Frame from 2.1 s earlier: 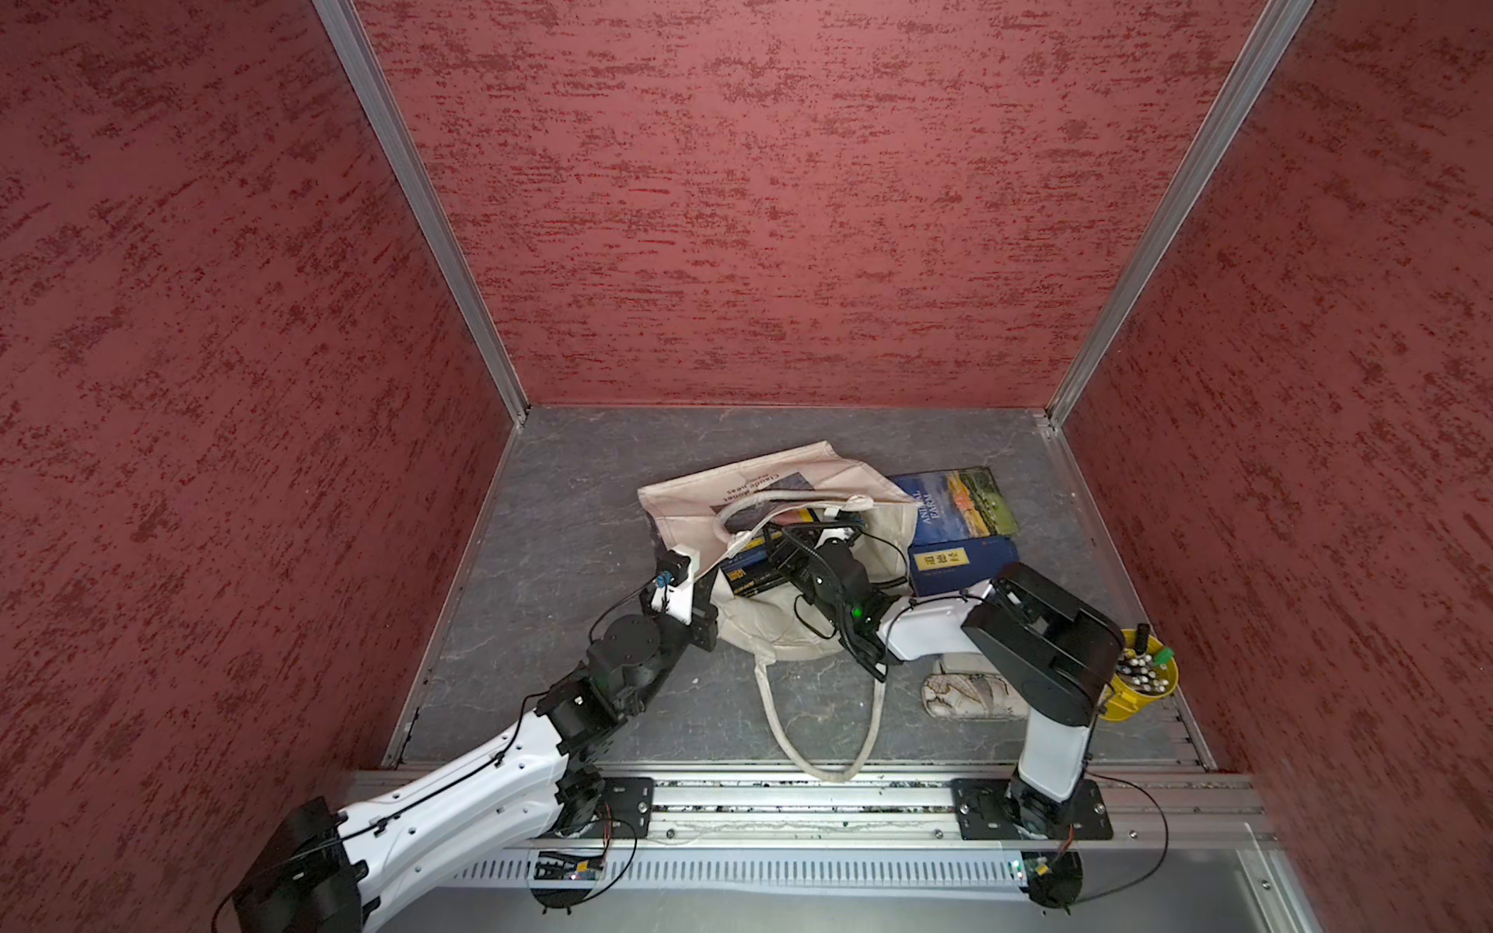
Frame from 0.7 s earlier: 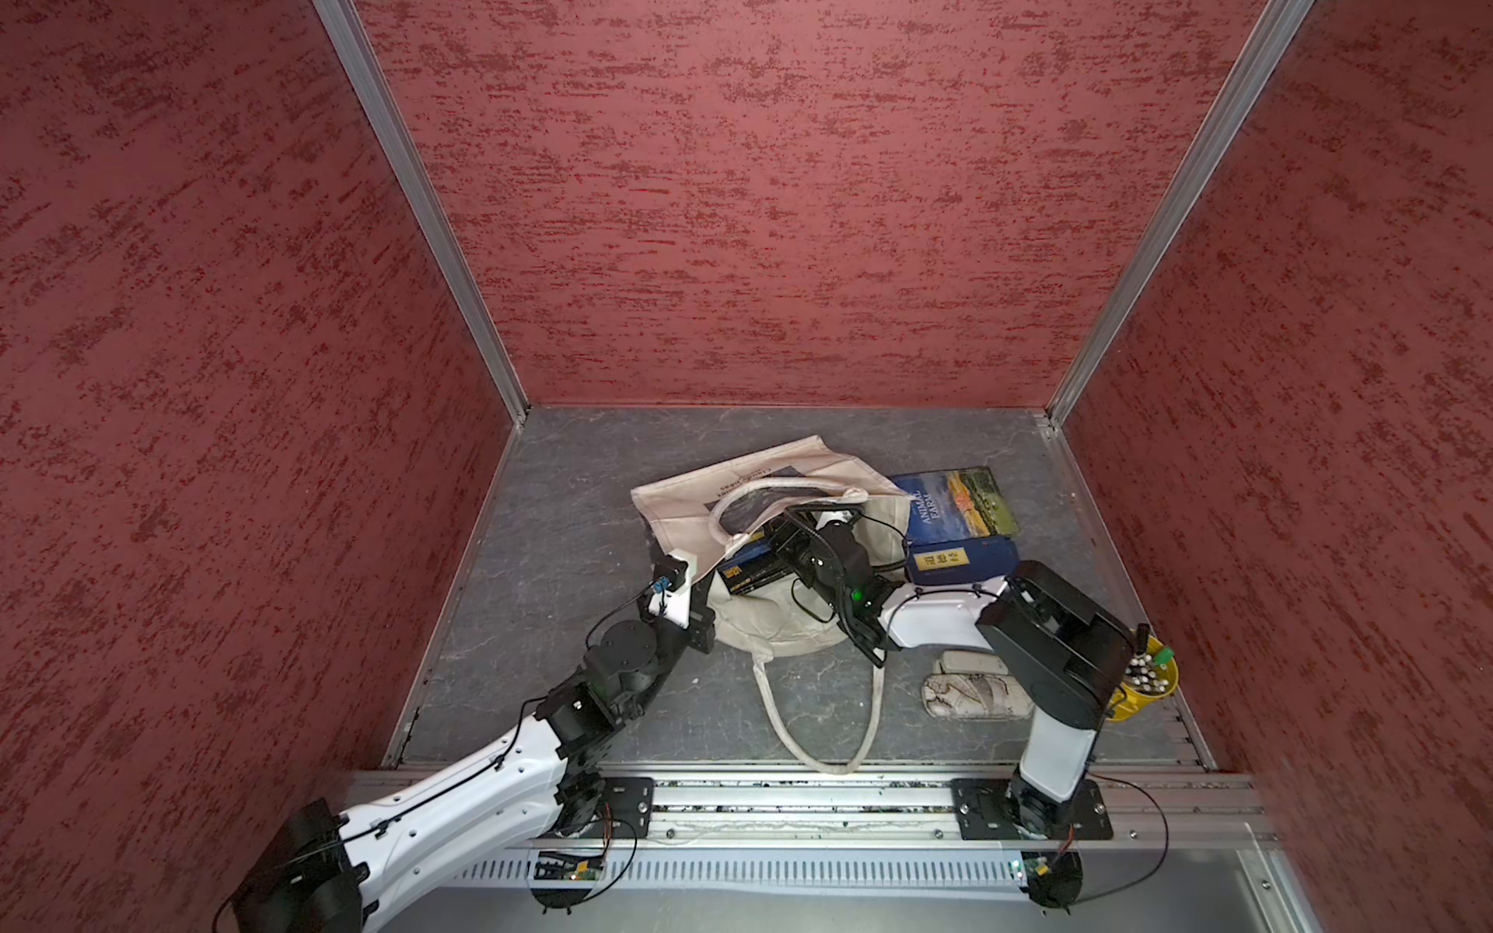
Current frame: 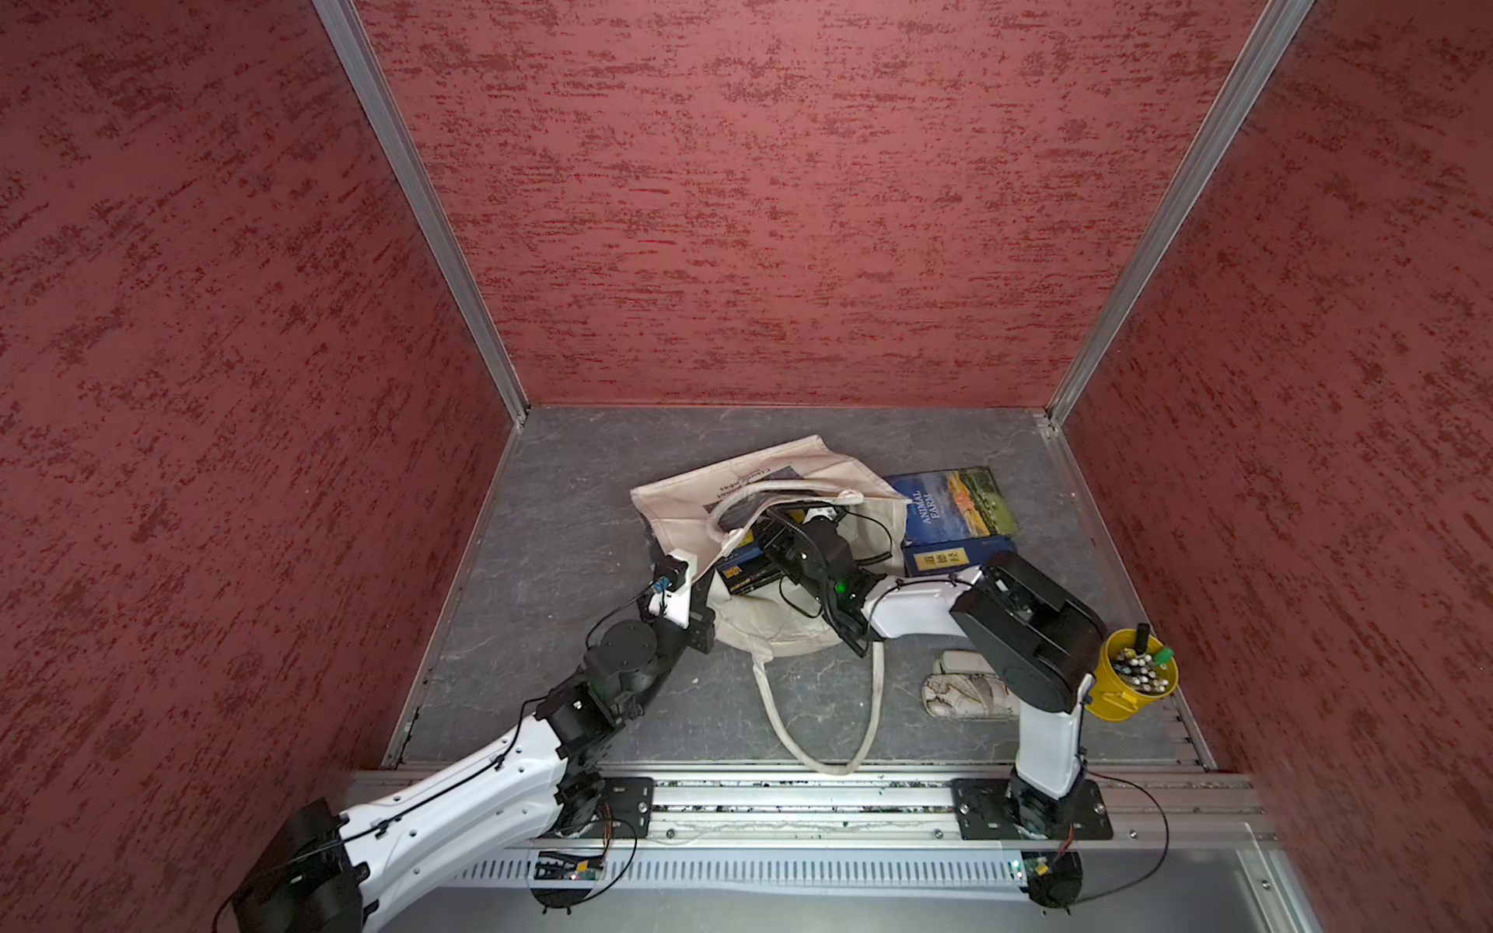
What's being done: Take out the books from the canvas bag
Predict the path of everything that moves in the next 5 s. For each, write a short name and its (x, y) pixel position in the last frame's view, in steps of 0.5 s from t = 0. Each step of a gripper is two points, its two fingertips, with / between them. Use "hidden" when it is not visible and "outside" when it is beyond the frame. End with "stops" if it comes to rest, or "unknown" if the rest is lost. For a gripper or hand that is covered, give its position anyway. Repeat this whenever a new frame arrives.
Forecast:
robot's right gripper: (754, 509)/(763, 520) (761, 510)/(770, 524) (798, 509)/(808, 522) (799, 507)/(809, 519) (797, 503)/(803, 510) (809, 502)/(812, 505) (805, 521)/(817, 538) (788, 543)/(798, 559) (771, 551)/(778, 561) (776, 540)/(778, 544) (795, 540)/(798, 543)

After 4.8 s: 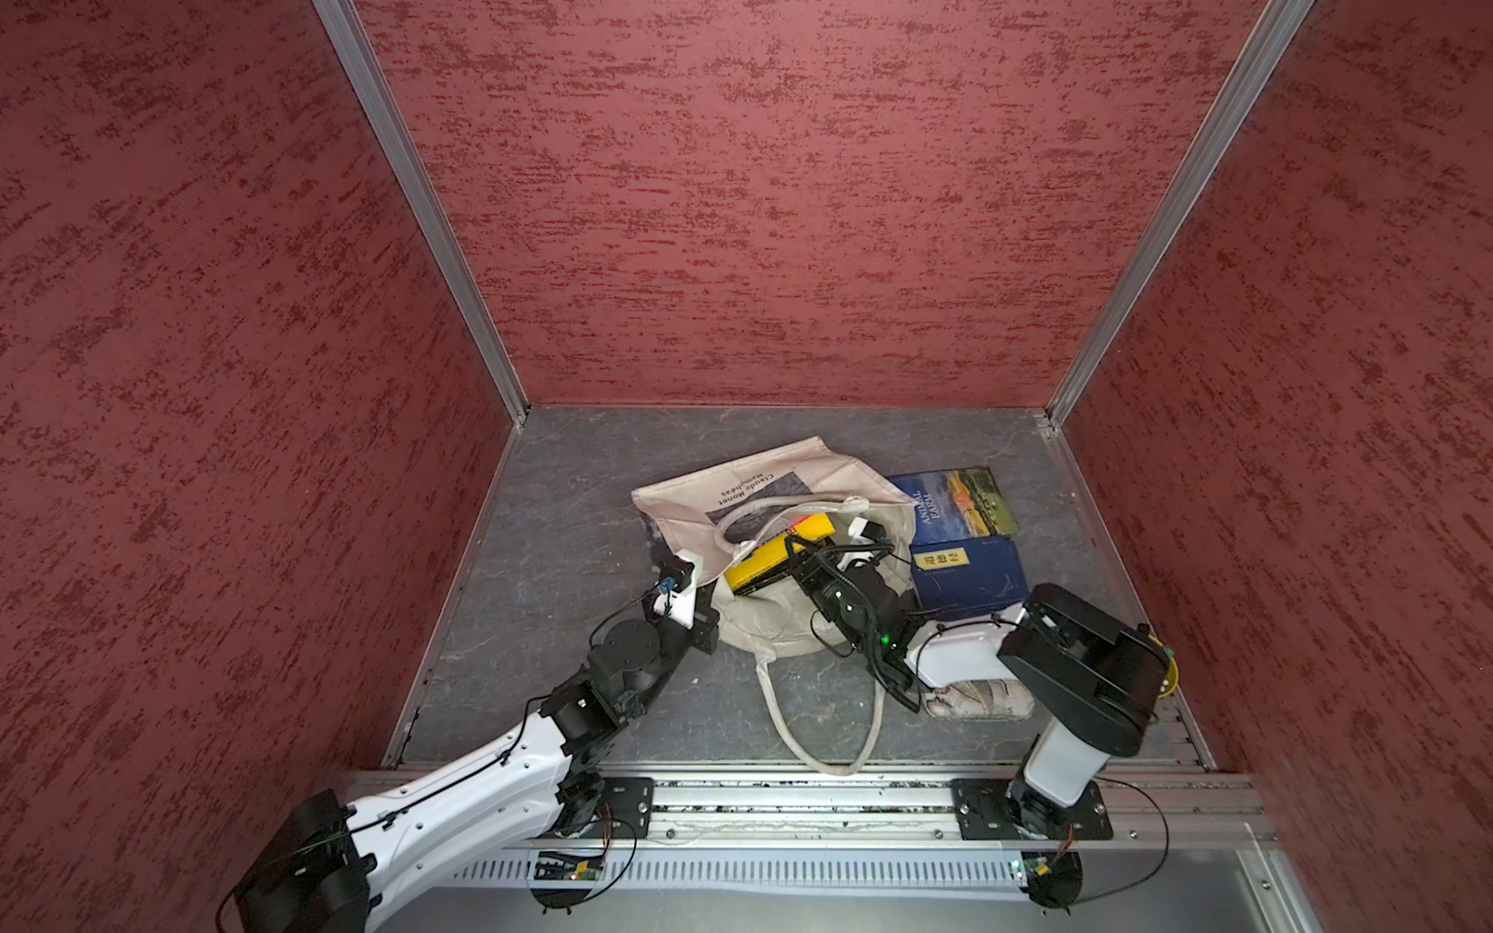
yellow book: (772, 532) (784, 541) (795, 567) (834, 534) (873, 502) (958, 476) (1004, 483) (995, 491) (980, 492) (960, 497) (954, 502)
robot's right gripper: (788, 538)/(790, 541) (809, 542)/(813, 544) (818, 558)/(822, 558) (818, 579)/(820, 576) (864, 554)/(865, 552) (992, 500)/(994, 501) (1033, 520)/(1035, 524) (1013, 504)/(1017, 508) (992, 497)/(994, 501) (981, 504)/(982, 508) (984, 507)/(985, 511)

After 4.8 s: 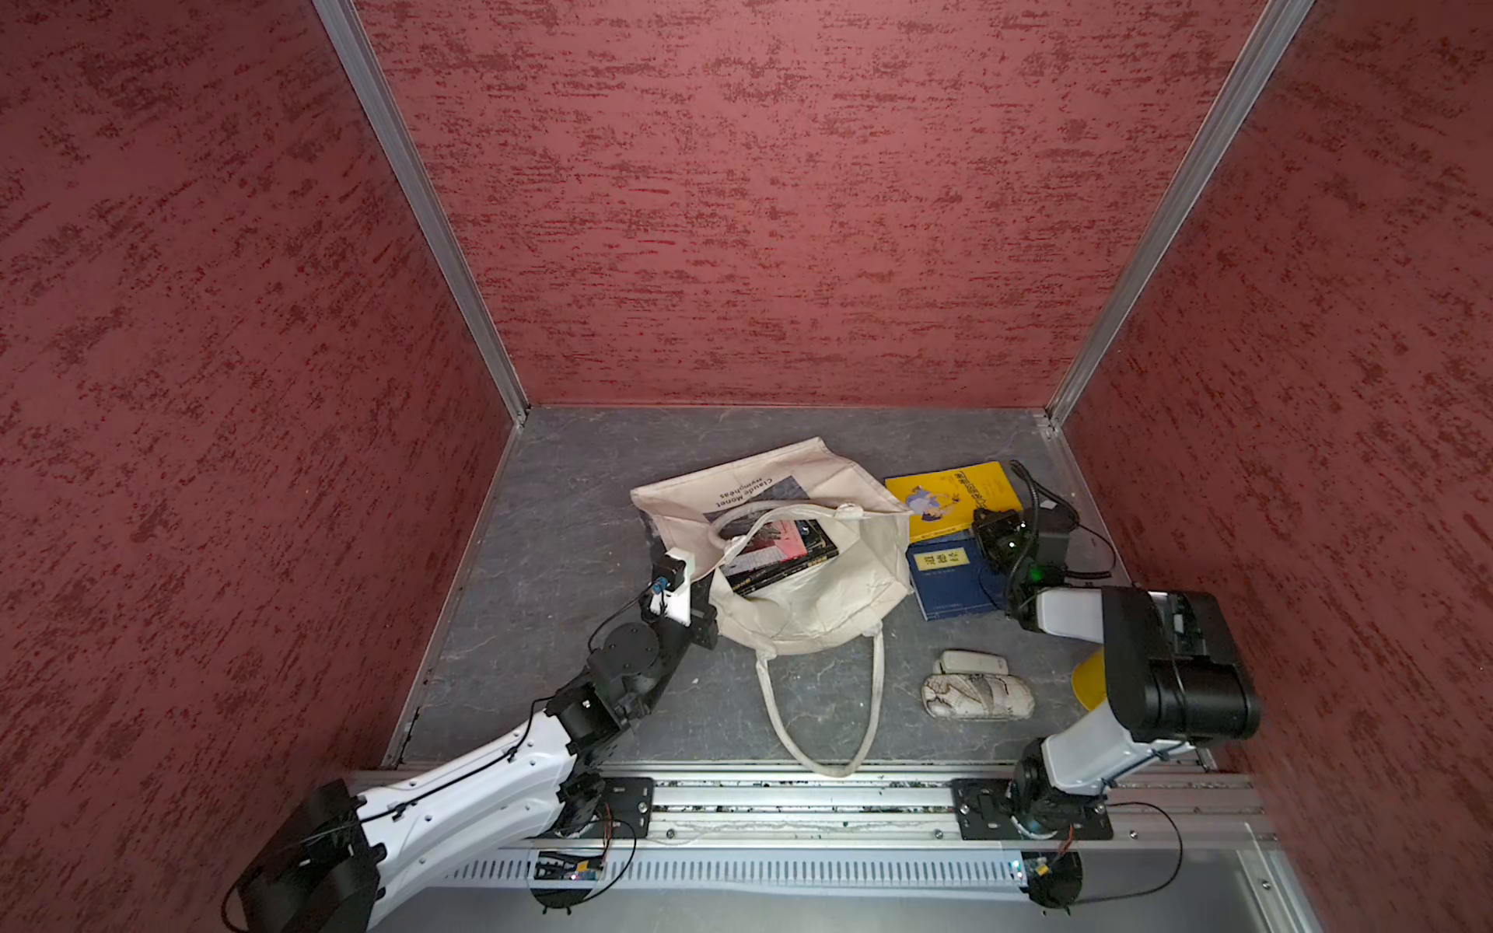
robot's right gripper: (980, 509)/(981, 513) (981, 500)/(984, 508) (974, 510)/(984, 536) (987, 498)/(1003, 541) (930, 524)/(949, 555) (881, 562)/(899, 586) (812, 592)/(835, 611) (767, 577)/(785, 592) (748, 555)/(762, 567) (763, 544)/(770, 552) (766, 541)/(767, 541)

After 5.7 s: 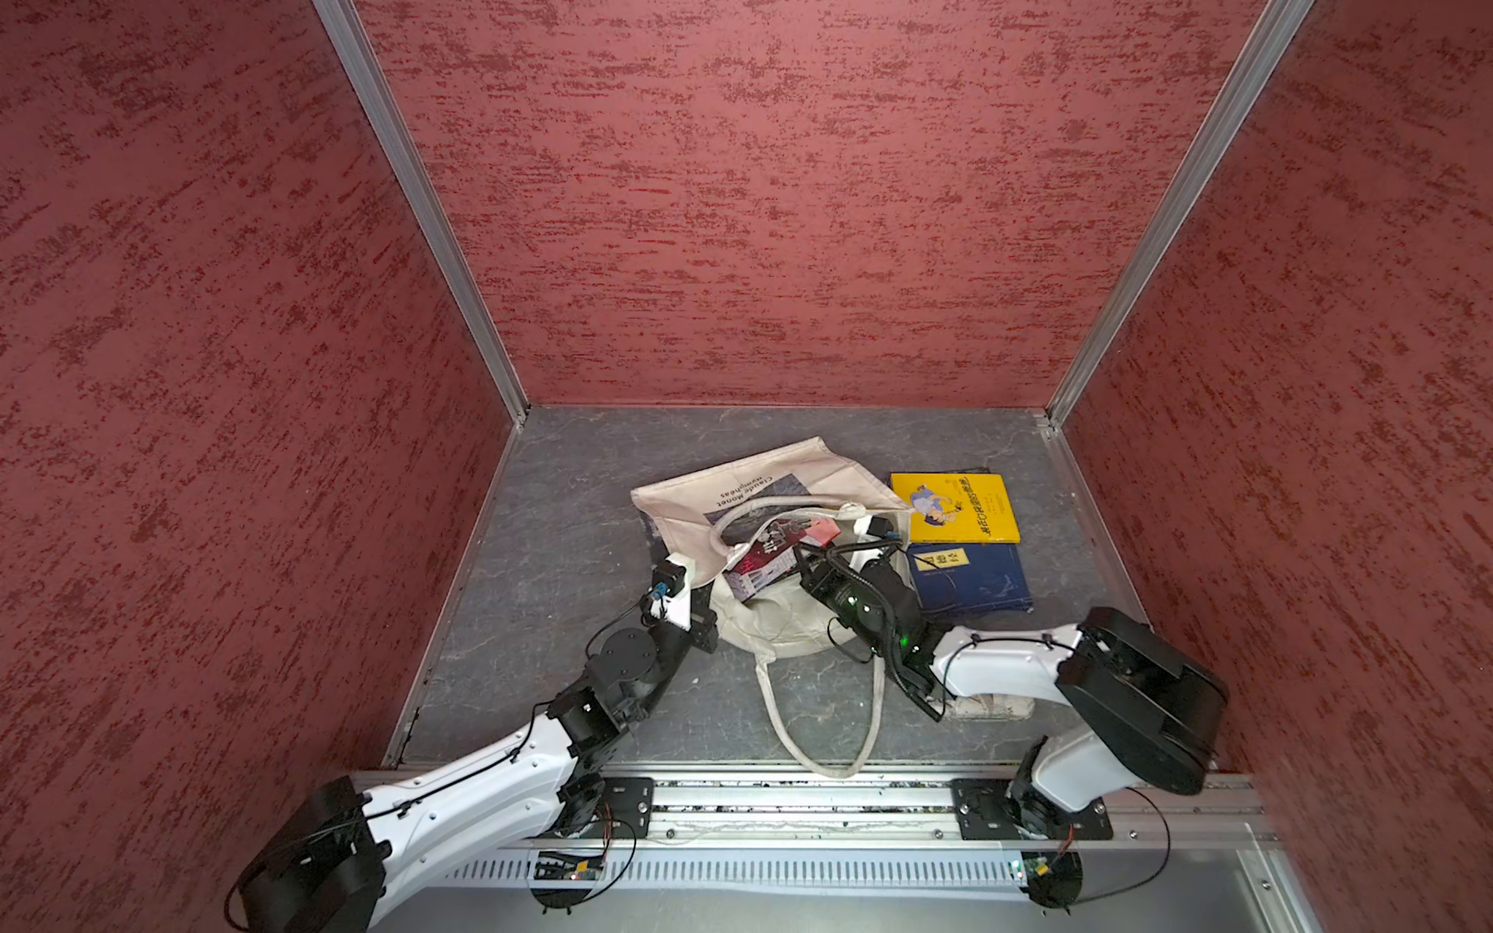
pink and red book: (777, 548) (787, 566) (791, 578) (809, 559) (870, 532) (947, 543) (1001, 558) (982, 568) (974, 569) stops
robot's right gripper: (793, 547)/(795, 548) (808, 565)/(810, 565) (818, 588)/(820, 587) (833, 583)/(834, 582) (912, 535)/(913, 535) (1029, 553)/(1029, 555) (1007, 585)/(1009, 587) (997, 584)/(999, 586) stops

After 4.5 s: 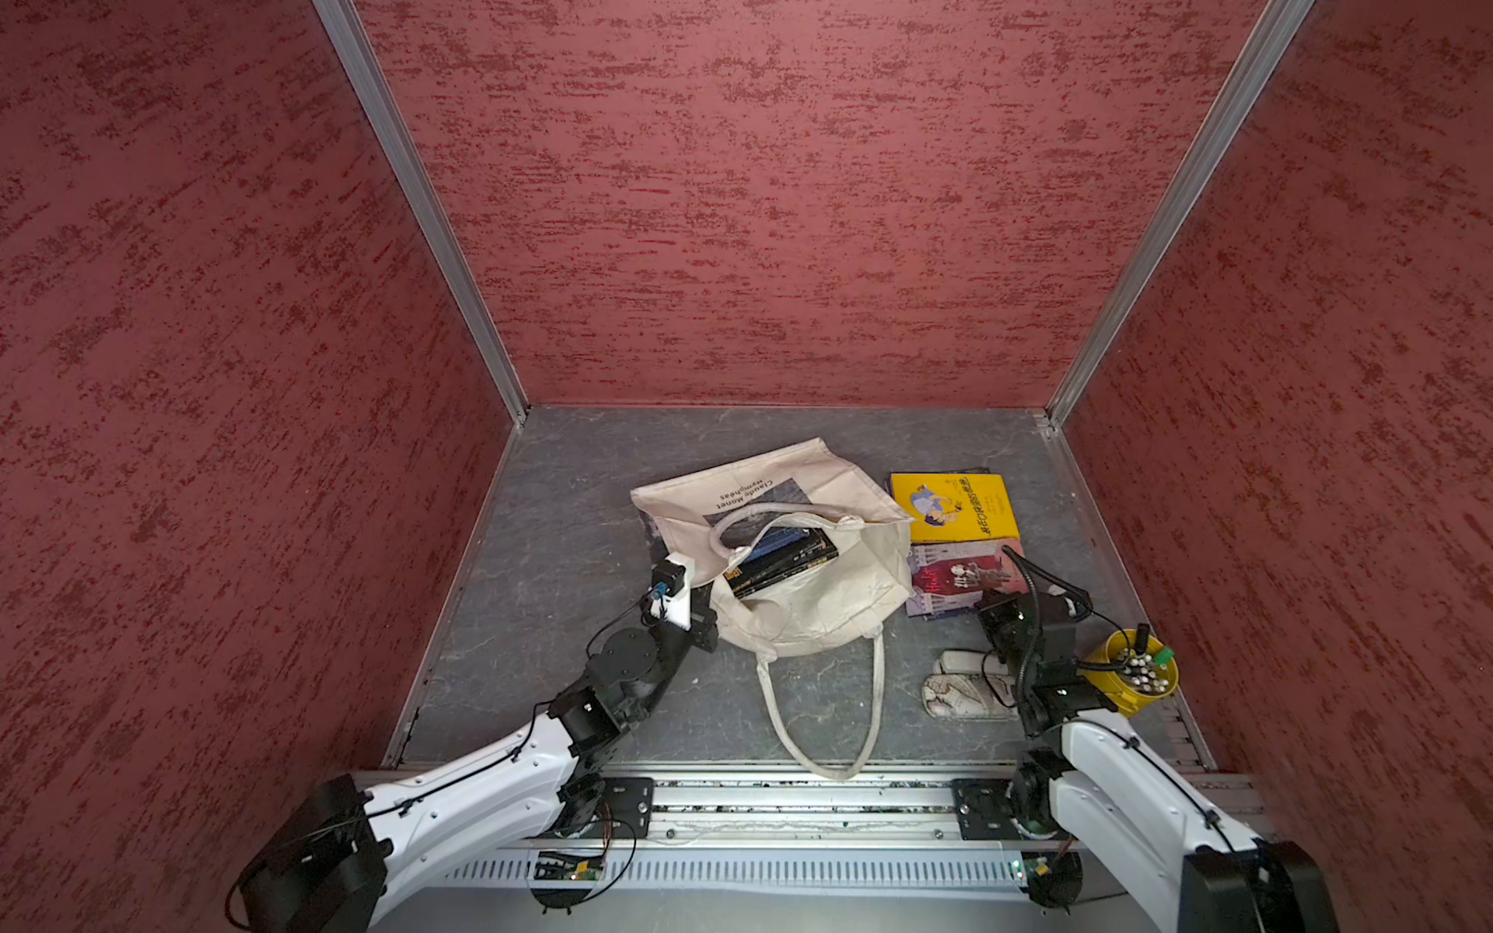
robot's right gripper: (986, 591)/(987, 593) (989, 592)/(990, 594) (991, 583)/(998, 601) (991, 569)/(1014, 615) (995, 545)/(1016, 583) (924, 551)/(947, 580) (869, 567)/(891, 589) (818, 587)/(844, 605) (770, 577)/(798, 594) (743, 554)/(774, 569) (749, 559)/(781, 573)

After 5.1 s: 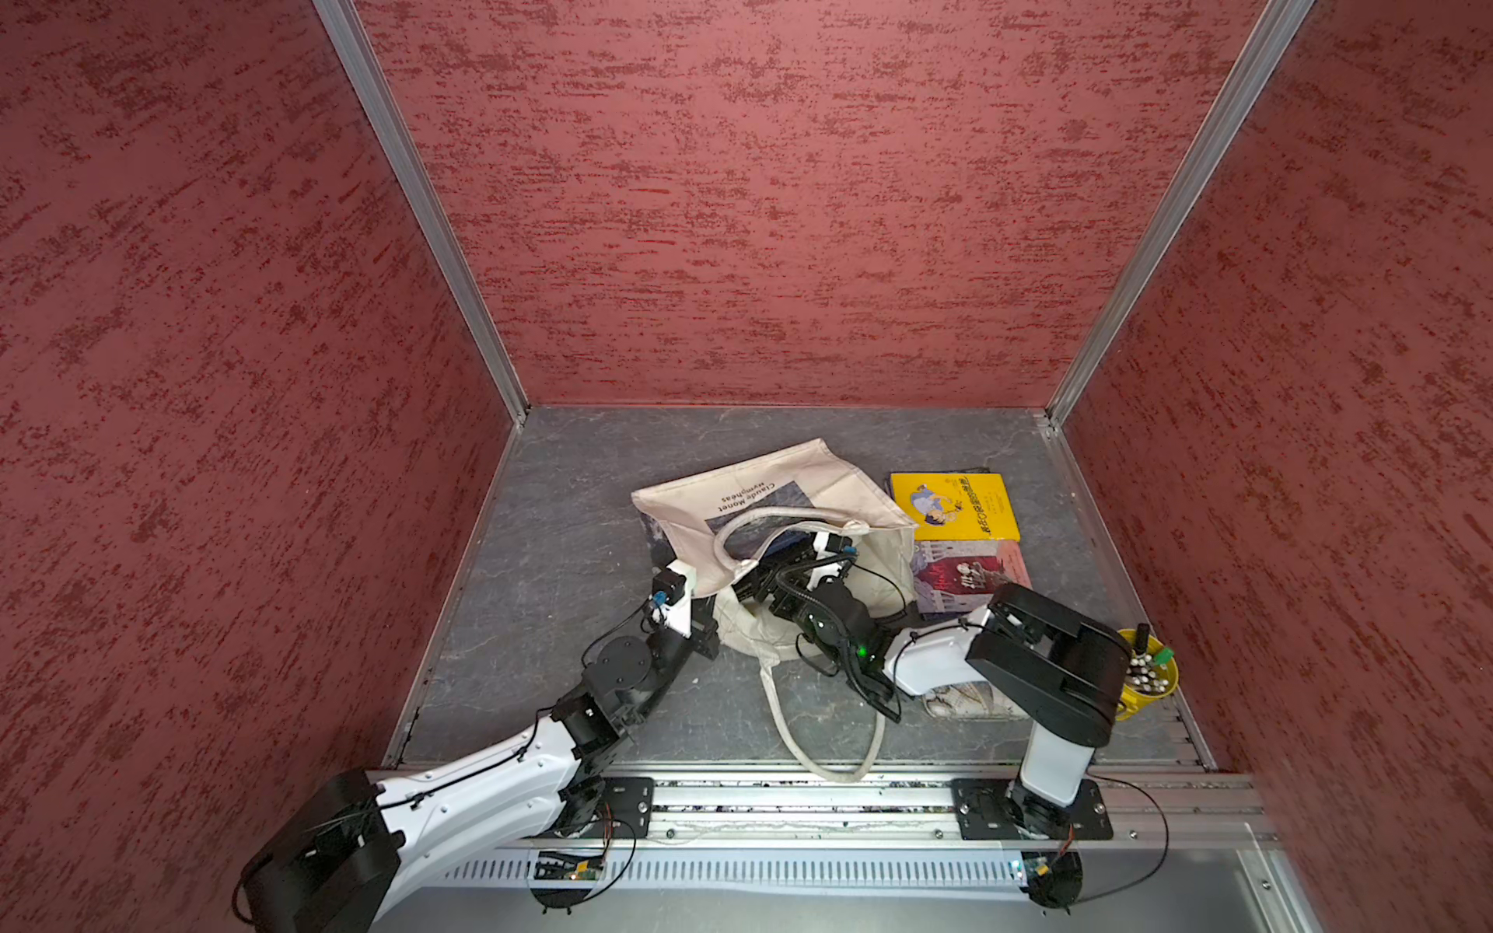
robot's right gripper: (751, 557)/(783, 571) (753, 536)/(776, 548) (756, 523)/(773, 537) (754, 515)/(766, 528) (746, 513)/(758, 524) (766, 510)/(779, 521) (775, 540)/(786, 551) (768, 544)/(775, 552) (772, 540)/(774, 543) (802, 555)/(804, 559) (773, 559)/(782, 572)

